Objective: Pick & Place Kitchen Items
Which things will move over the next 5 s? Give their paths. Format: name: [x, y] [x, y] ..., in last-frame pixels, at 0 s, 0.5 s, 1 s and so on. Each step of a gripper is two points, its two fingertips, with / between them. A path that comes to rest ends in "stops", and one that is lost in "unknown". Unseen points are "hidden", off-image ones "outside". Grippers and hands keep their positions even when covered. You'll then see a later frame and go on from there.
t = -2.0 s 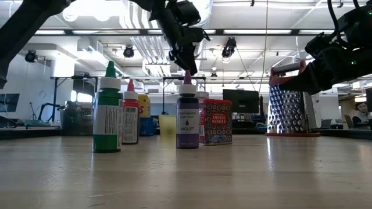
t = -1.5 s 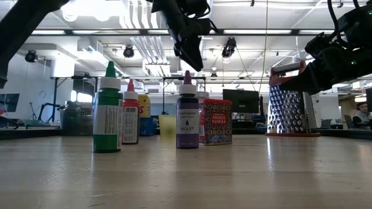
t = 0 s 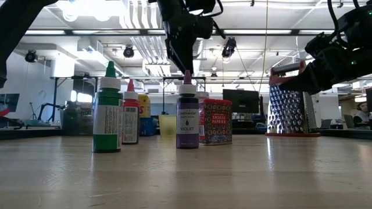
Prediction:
violet food coloring bottle: [187, 111] [187, 111] [187, 111] [187, 111] [187, 111] [187, 111] [188, 111] [188, 111] [182, 111] [176, 69] [184, 55]
robot's left gripper: [188, 78]/[189, 74] [182, 75]/[181, 70] [175, 72]/[170, 65] [181, 70]/[178, 64] [184, 86]/[179, 79] [188, 97]/[183, 91] [189, 98]/[185, 93] [189, 98]/[186, 94] [188, 98]/[186, 94] [174, 60]/[174, 56] [180, 43]/[184, 43]

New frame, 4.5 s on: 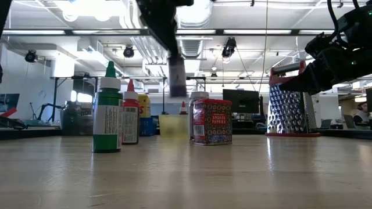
violet food coloring bottle: [176, 69] [184, 55] [195, 73] [193, 90] [191, 98] [186, 98] [182, 102] [179, 108] [175, 115] [174, 118] [175, 118]
robot's left gripper: [174, 60]/[174, 56] [180, 43]/[184, 43] [189, 65]/[193, 63] [189, 87]/[193, 86] [188, 93]/[191, 93] [191, 92]/[194, 91] [176, 97]/[179, 97] [174, 107]/[176, 107] [171, 110]/[174, 110] [172, 110]/[175, 110] [174, 108]/[178, 108]

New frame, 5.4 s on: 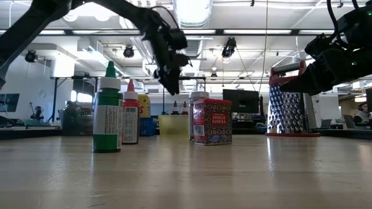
robot's left gripper: [172, 95]/[177, 94] [187, 74]/[188, 70] [192, 75]/[192, 71] [200, 74]/[208, 66] [205, 86]/[219, 80] [204, 98]/[218, 94] [204, 99]/[220, 94] [201, 99]/[219, 94] [200, 100]/[217, 95] [204, 109]/[222, 105] [202, 113]/[220, 110]

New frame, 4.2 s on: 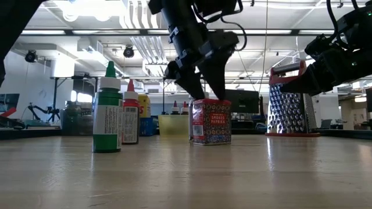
red smoked paprika tin: [212, 122] [211, 122] [211, 122] [213, 106] [216, 80] [178, 37] [136, 55] [117, 77] [103, 96] [93, 115] [88, 121]
robot's left gripper: [202, 102]/[220, 98] [206, 107]/[224, 104] [204, 112]/[222, 110] [208, 113]/[221, 110] [216, 90]/[226, 83] [177, 21]/[187, 17] [131, 47]/[141, 45] [111, 72]/[122, 72] [99, 96]/[111, 97] [93, 109]/[105, 109] [90, 113]/[103, 114]

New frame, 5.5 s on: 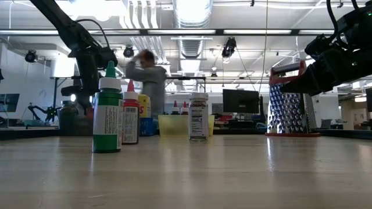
robot's left gripper: [91, 114]/[103, 114] [90, 113]/[104, 113] [98, 106]/[112, 104] [104, 84]/[118, 79] [140, 45]/[150, 36] [168, 32]/[176, 23] [174, 34]/[179, 25] [159, 46]/[158, 38] [143, 64]/[141, 57] [132, 81]/[130, 76] [130, 90]/[126, 85]

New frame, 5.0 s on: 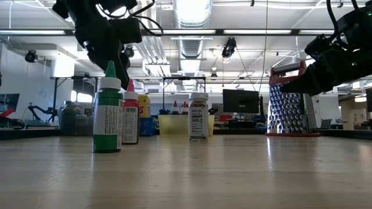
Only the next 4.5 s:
red food coloring bottle: [130, 113] [130, 113] [130, 113] [130, 113] [130, 113] [130, 113] [129, 113] [143, 96] [174, 63] [184, 59]
robot's left gripper: [130, 90]/[126, 85] [133, 98]/[128, 93] [136, 103]/[130, 99] [140, 103]/[134, 98] [136, 104]/[130, 100] [134, 103]/[131, 100] [135, 103]/[132, 100] [139, 96]/[137, 93] [178, 45]/[179, 43] [184, 47]/[189, 45]

